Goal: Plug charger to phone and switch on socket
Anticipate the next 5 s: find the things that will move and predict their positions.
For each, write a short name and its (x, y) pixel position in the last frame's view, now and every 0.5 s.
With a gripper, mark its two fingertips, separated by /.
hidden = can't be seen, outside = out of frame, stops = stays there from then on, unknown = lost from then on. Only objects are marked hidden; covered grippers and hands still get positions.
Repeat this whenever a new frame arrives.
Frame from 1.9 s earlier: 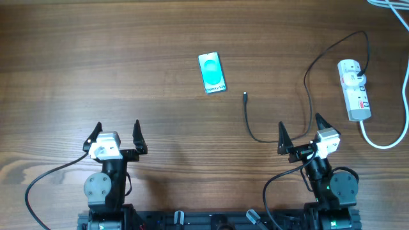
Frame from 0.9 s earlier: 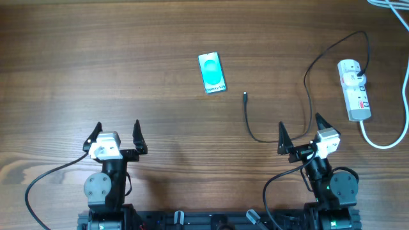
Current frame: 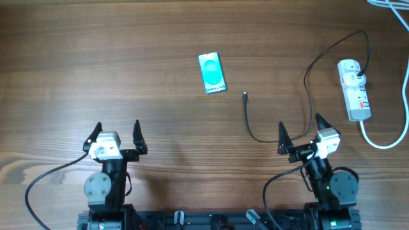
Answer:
robot's left gripper: (101, 123)/(136, 121) (101, 123)/(136, 121) (101, 123)/(136, 121) (103, 124)/(137, 121) (106, 107)/(139, 101) (149, 104)/(153, 103) (161, 113)/(166, 111) (151, 118)/(176, 108) (146, 120)/(174, 107) (158, 119)/(187, 107) (165, 113)/(194, 101)

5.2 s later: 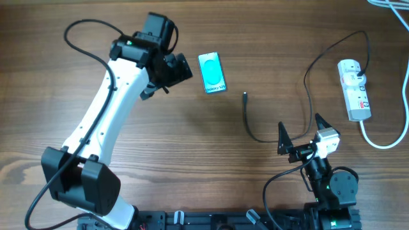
robot's left gripper: (154, 90)/(184, 76) (178, 90)/(207, 81) (190, 96)/(219, 89) (191, 96)/(219, 90) (197, 80)/(225, 72) (184, 62)/(211, 51) (193, 72)/(219, 64) (196, 78)/(222, 70) (196, 77)/(222, 69) (197, 82)/(218, 77) (193, 80)/(220, 75)

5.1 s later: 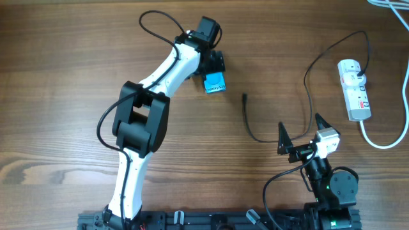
blue-screen Galaxy phone: (212, 73) (212, 74) (201, 93) (197, 99) stops
robot's left gripper: (192, 71)/(219, 66) (202, 75)/(221, 72) (185, 102)/(212, 100) (177, 95)/(206, 89) (172, 76)/(205, 68) (174, 89)/(205, 80) (174, 90)/(205, 82) (174, 101)/(204, 94) (157, 94)/(185, 81) (137, 89)/(162, 72) (167, 93)/(195, 84)
robot's right gripper: (281, 123)/(315, 115) (281, 123)/(315, 115) (281, 123)/(315, 115) (281, 123)/(315, 115) (281, 123)/(315, 115) (281, 123)/(315, 115) (281, 123)/(315, 115) (281, 123)/(315, 115) (273, 127)/(304, 112) (264, 62)/(292, 61) (247, 80)/(270, 87)

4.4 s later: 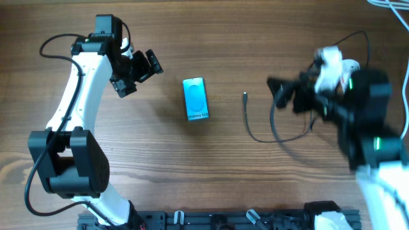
blue-screen Galaxy phone: (196, 99) (196, 99) (196, 99) (194, 100) (192, 100) (187, 112) (185, 121) (188, 122) (191, 123) (194, 124) (196, 125)
robot's left gripper: (137, 88)/(162, 71) (156, 94)/(184, 83) (180, 98)/(208, 93) (185, 99)/(208, 95) (178, 101)/(206, 98) (172, 115)/(198, 112) (173, 119)/(196, 117) (182, 122)/(203, 119) (182, 123)/(204, 121) (189, 123)/(206, 122) (189, 123)/(208, 121)
robot's right gripper: (269, 79)/(299, 74) (248, 74)/(271, 81) (246, 89)/(267, 94) (229, 104)/(249, 106) (220, 109)/(239, 109) (218, 110)/(236, 112) (205, 131)/(221, 132) (191, 133)/(208, 134) (193, 135)/(212, 136) (191, 133)/(209, 136) (187, 128)/(202, 131)

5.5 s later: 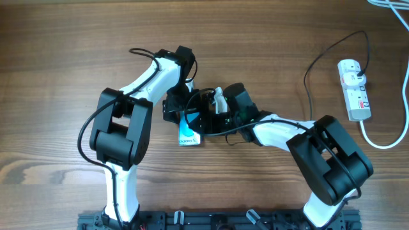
blue-screen Galaxy phone: (190, 123) (189, 123) (187, 121) (187, 115) (195, 99) (196, 87) (196, 76) (190, 74) (188, 77) (186, 80) (176, 88)
robot's left gripper: (180, 123)/(208, 118) (180, 123)/(208, 117) (180, 122)/(207, 117) (177, 101)/(204, 97) (176, 76)/(202, 78) (176, 75)/(199, 78) (174, 73)/(192, 69) (189, 66)/(201, 64) (197, 63)/(200, 63) (197, 63)/(198, 63) (162, 82)/(163, 82)
robot's right gripper: (190, 127)/(198, 127) (192, 125)/(196, 126) (192, 125)/(192, 126) (189, 115)/(189, 115) (201, 100)/(201, 100) (206, 96)/(205, 96) (202, 84)/(202, 84) (200, 82)/(199, 82) (201, 79)/(200, 79) (201, 80)/(200, 79) (199, 92)/(197, 93)

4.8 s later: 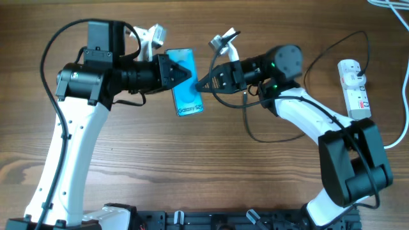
blue-screen Galaxy phone: (185, 82) (163, 97) (181, 116) (190, 122) (195, 125) (202, 125) stops
robot's left gripper: (185, 75)/(186, 75) (157, 91)/(158, 91) (182, 108)/(183, 108) (189, 117)/(190, 117) (200, 127)/(201, 127) (209, 129)/(209, 128) stops
robot's right gripper: (198, 89)/(196, 89) (201, 99)/(209, 100) (221, 108)/(236, 107) (221, 109)/(238, 108) (250, 100)/(270, 101) (248, 121)/(268, 122) (252, 121)/(273, 122) (242, 111)/(266, 112) (244, 125)/(270, 122) (249, 101)/(274, 100) (263, 101)/(270, 101)

